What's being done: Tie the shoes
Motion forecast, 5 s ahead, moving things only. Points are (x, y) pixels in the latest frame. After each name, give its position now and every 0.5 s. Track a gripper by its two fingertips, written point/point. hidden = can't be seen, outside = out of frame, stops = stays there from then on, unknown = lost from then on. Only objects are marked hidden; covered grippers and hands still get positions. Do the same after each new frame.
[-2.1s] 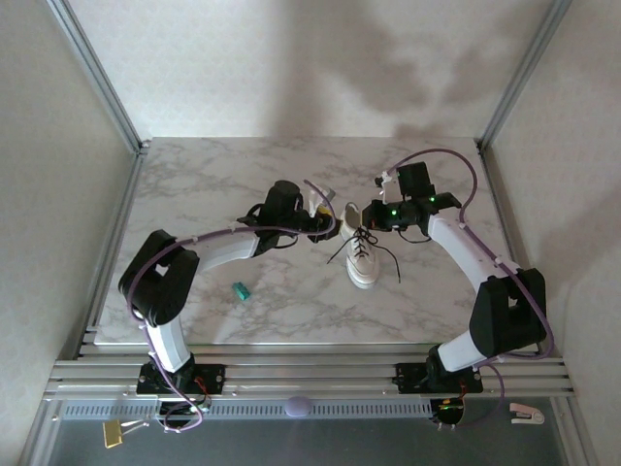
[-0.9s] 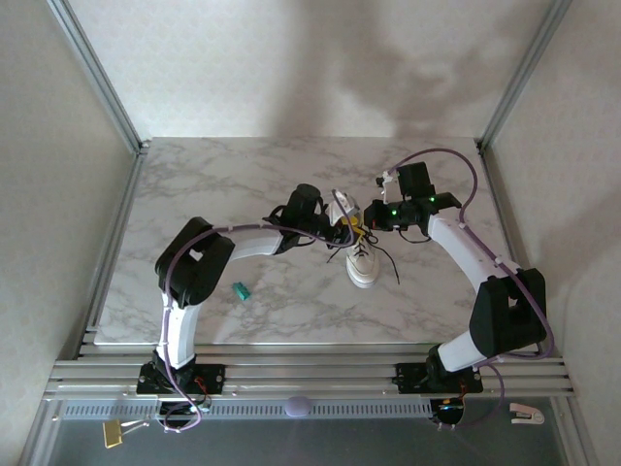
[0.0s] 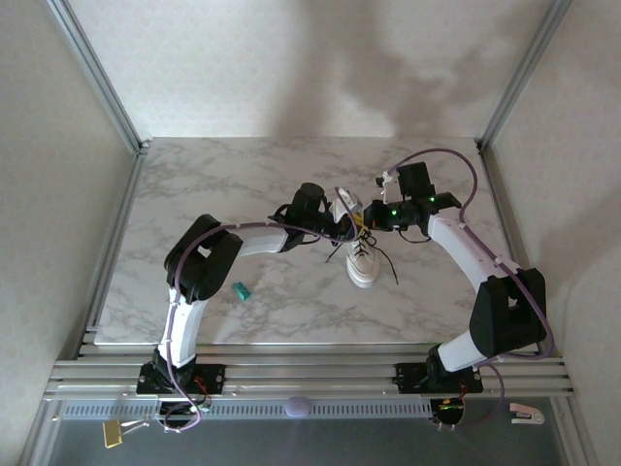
robot's left gripper: (363, 224)/(365, 228) (365, 224)/(365, 225) (364, 226)/(364, 226) (364, 225)/(364, 225) (363, 225)/(363, 225) (363, 224)/(363, 224) (359, 223)/(360, 223) (355, 220)/(355, 220) stops
robot's right gripper: (364, 220)/(364, 220) (363, 220)/(367, 221) (393, 234)/(403, 239) (372, 236)/(379, 240) (368, 237)/(373, 240) (370, 237)/(370, 237) (377, 241)/(377, 241) (384, 253)/(384, 253) (359, 255)/(360, 255) (373, 243)/(377, 244) (364, 243)/(370, 244)

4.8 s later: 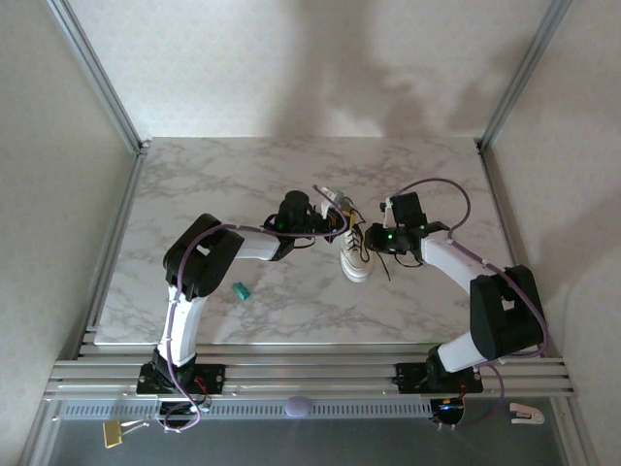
white sneaker with black laces: (352, 240) (352, 240) (352, 240) (352, 240) (352, 240) (352, 240) (350, 241) (340, 240) (328, 231) stops
robot's left gripper: (354, 219)/(354, 219) (354, 219)/(355, 219) (354, 219)/(354, 219) (354, 219)/(354, 219) (354, 219)/(354, 219) (353, 220)/(353, 220) (349, 224)/(350, 224) (335, 217)/(335, 217) (330, 212)/(330, 212) stops
robot's right gripper: (367, 241)/(372, 242) (363, 241)/(369, 242) (359, 242)/(365, 243) (362, 241)/(362, 241) (375, 241)/(375, 241) (381, 245)/(381, 245) (383, 248)/(383, 248) (392, 253)/(392, 253) (375, 245)/(380, 246) (355, 232)/(366, 234) (358, 231)/(370, 234)

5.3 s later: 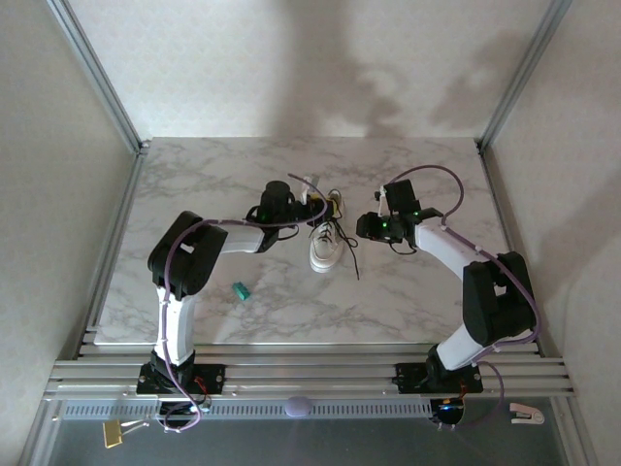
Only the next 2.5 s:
robot's left gripper: (328, 201)/(336, 204) (311, 208)/(319, 208) (302, 213)/(320, 209) (257, 197)/(283, 197) (163, 231)/(198, 220) (160, 228)/(194, 220)
robot's right gripper: (360, 229)/(372, 232) (362, 231)/(374, 233) (363, 230)/(375, 232) (382, 206)/(414, 213) (421, 216)/(456, 225) (412, 221)/(445, 225)

